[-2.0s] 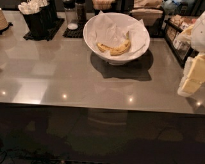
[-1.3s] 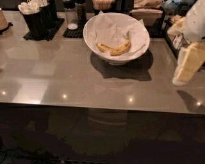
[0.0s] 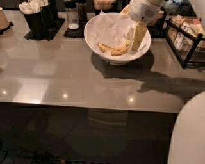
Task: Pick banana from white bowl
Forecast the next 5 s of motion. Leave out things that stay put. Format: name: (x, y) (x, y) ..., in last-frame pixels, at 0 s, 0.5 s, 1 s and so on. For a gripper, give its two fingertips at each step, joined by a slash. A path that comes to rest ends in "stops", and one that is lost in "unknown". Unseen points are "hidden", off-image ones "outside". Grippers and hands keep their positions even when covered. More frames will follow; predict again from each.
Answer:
robot gripper with yellow fingers: (132, 53)/(120, 17) (133, 53)/(123, 17) (131, 49)/(120, 14) (131, 47)/(120, 12) (128, 44)/(119, 12) (125, 41)/(118, 16) (122, 40)/(117, 26) (121, 50)/(116, 29) (118, 53)/(113, 33) (115, 54)/(110, 37) (111, 55)/(105, 44)

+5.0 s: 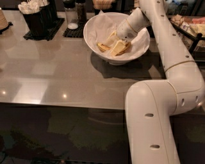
spotted yellow banana: (117, 49) (114, 48) (111, 45) (114, 40) (119, 32) (129, 22) (140, 13) (147, 19) (144, 37) (142, 47) (141, 47)
robot gripper with yellow fingers: (111, 55)/(105, 44) (108, 53)/(105, 44) (105, 50)/(103, 41) (109, 44)/(107, 34) (115, 36)/(113, 24) (126, 28)/(124, 16) (137, 22)/(135, 10) (142, 29)/(145, 14) (141, 46)/(146, 33) (139, 57)/(146, 44) (137, 56)/(145, 44)

